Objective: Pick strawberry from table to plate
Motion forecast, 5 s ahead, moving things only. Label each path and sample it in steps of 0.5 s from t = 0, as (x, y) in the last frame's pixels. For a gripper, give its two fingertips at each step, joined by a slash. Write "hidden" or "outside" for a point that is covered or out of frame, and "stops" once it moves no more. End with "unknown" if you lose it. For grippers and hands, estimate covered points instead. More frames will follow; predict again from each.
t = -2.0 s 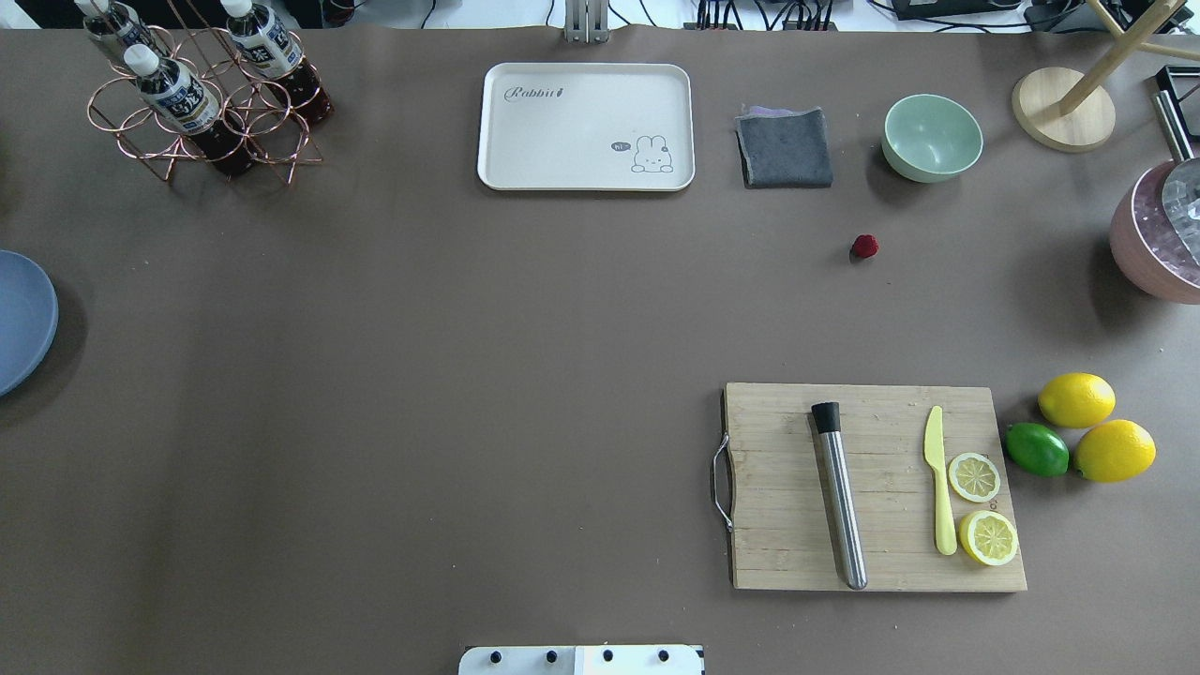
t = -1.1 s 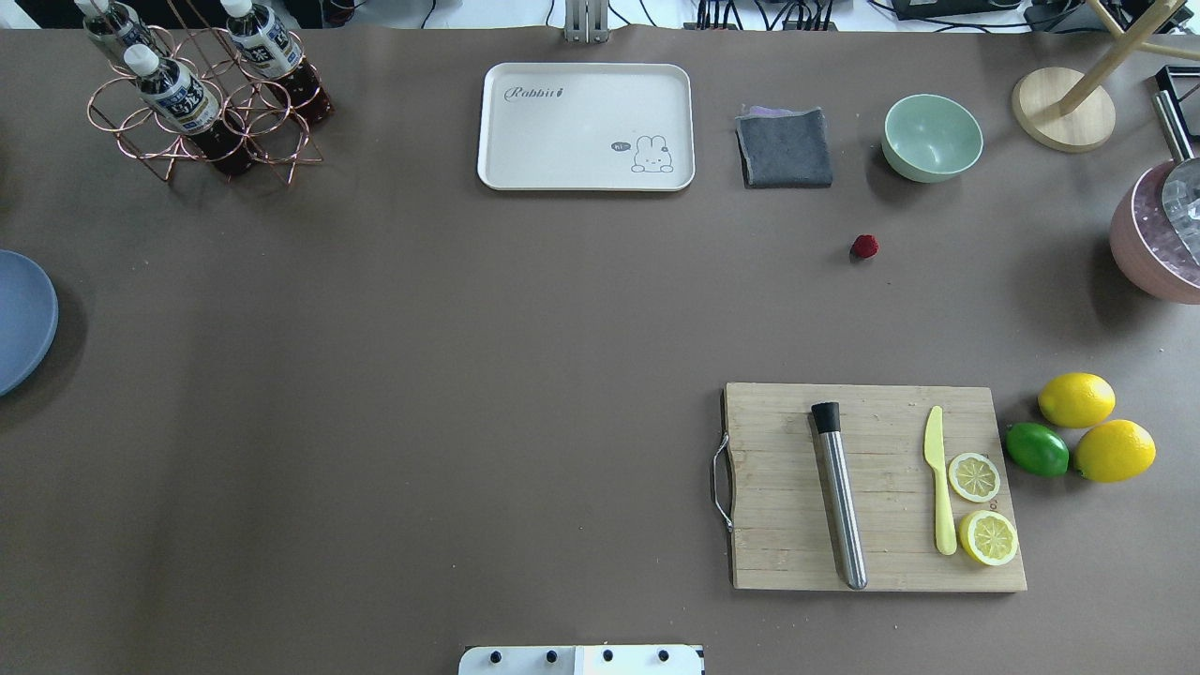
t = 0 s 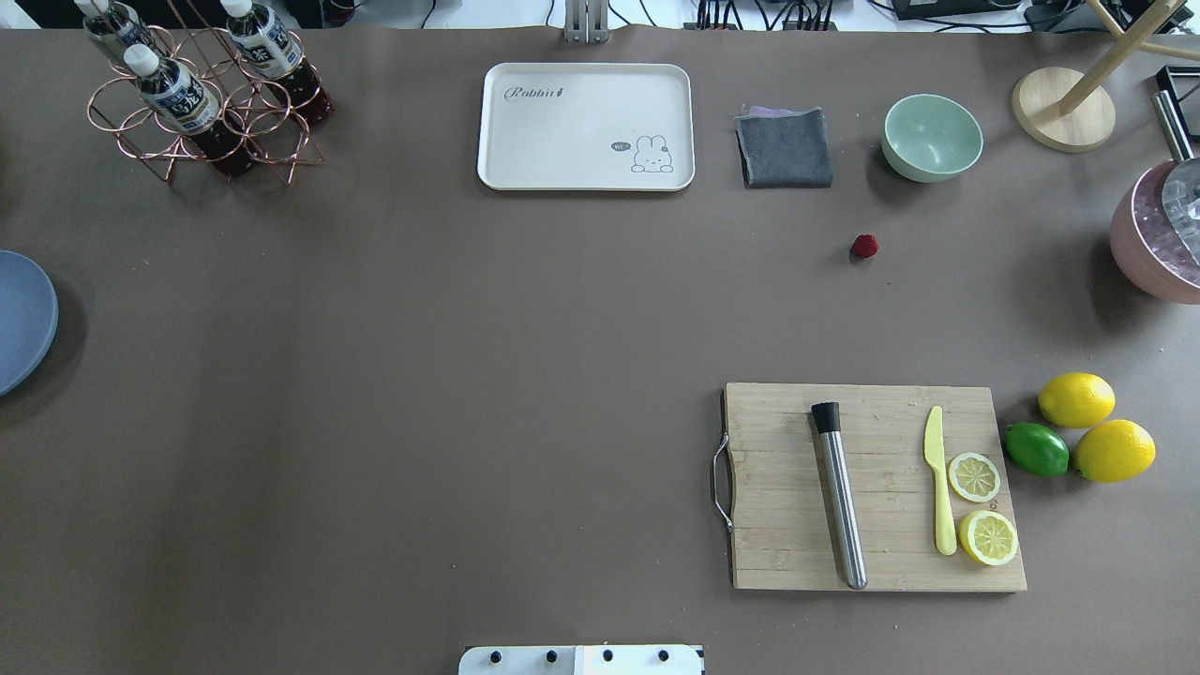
right gripper: outside outside outside outside outside (1149, 230)/(1196, 224) (1096, 240)/(1165, 231) (1073, 240)/(1141, 230) (1070, 235)/(1138, 225) (1067, 231)/(1136, 220) (1064, 226)/(1134, 215)

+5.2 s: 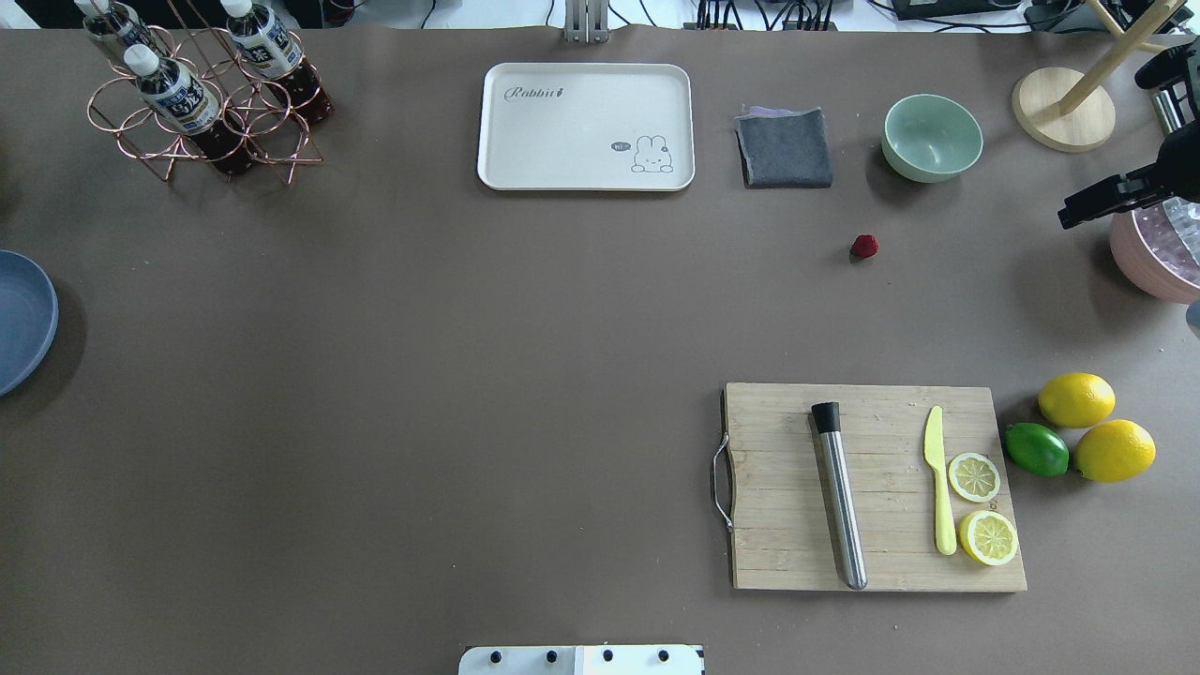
blue plate: (0, 326) (6, 317) (48, 288) (153, 269) (358, 277) (493, 301) (579, 318) stops
left gripper: outside outside outside (71, 269)/(70, 277) (283, 283)/(282, 291) (420, 310)/(419, 317) (508, 329)/(506, 336) (436, 287)/(410, 303) (349, 234)/(294, 261) outside outside
right gripper: (1063, 225)/(1134, 214) (1061, 221)/(1132, 210) (1061, 221)/(1132, 210) (1059, 221)/(1131, 210) (1059, 221)/(1131, 210) (1058, 221)/(1131, 210) (1057, 221)/(1131, 210) (1002, 224)/(1076, 215) (915, 227)/(989, 222) (868, 228)/(939, 223) (844, 232)/(909, 227)

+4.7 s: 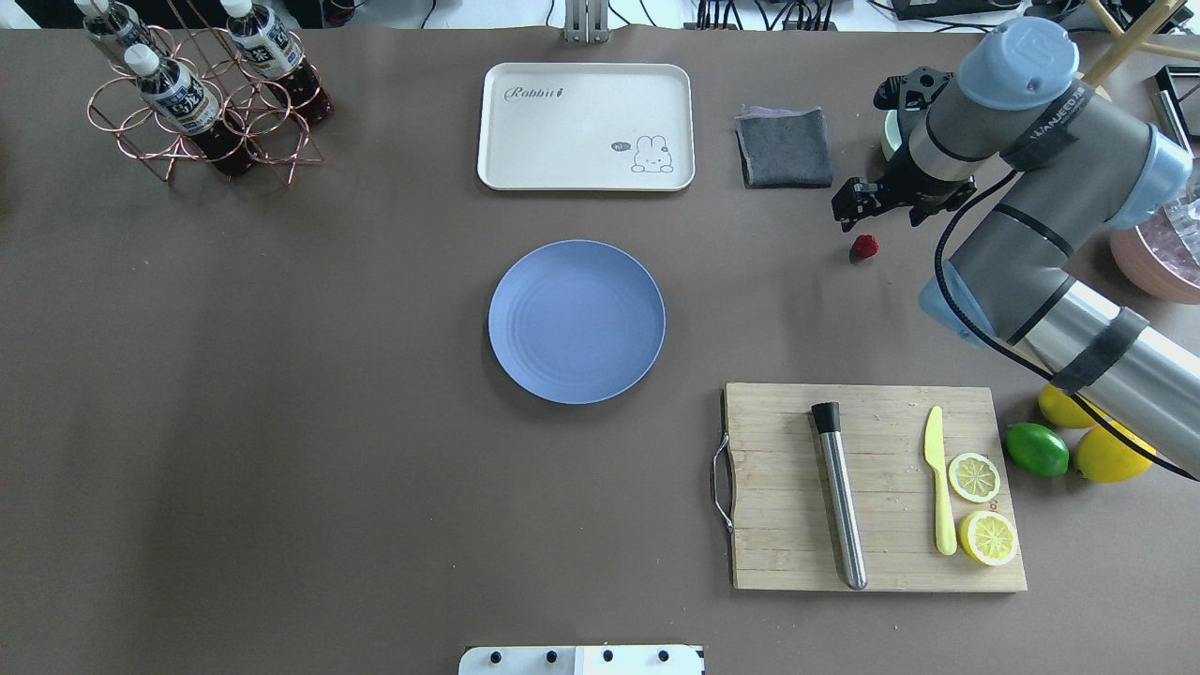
red strawberry: (864, 248) (864, 248) (864, 247) (863, 246) (838, 240) (765, 253) (661, 304) (607, 330) hidden hidden hidden
right gripper: (846, 229)/(915, 223) (843, 236)/(904, 230) (843, 242)/(892, 237) (847, 247)/(880, 243) (825, 244)/(849, 240) (752, 256)/(777, 253) (648, 306)/(673, 305) (584, 333)/(610, 333) (566, 333)/(593, 334) (566, 324)/(593, 326) (559, 321)/(602, 324)

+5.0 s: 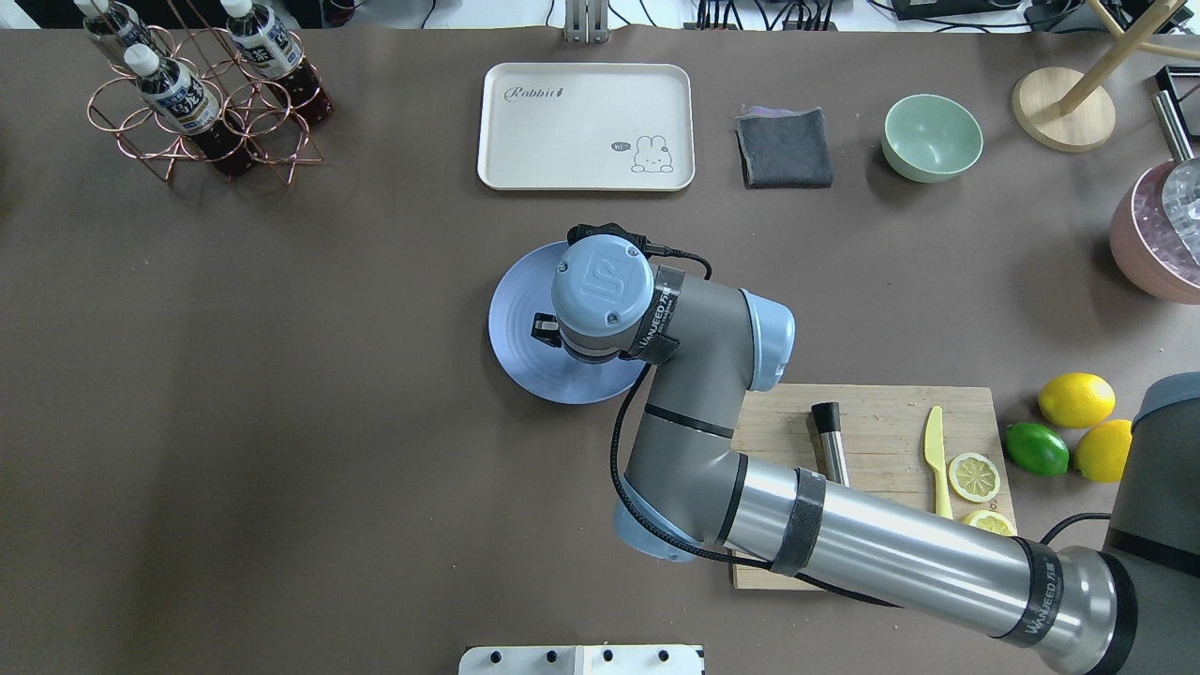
right gripper: (559, 321)/(602, 324) (552, 302)/(604, 307) (544, 296)/(604, 304) (574, 274)/(643, 283) (700, 210)/(781, 217) (776, 171)/(864, 176) outside outside outside outside outside

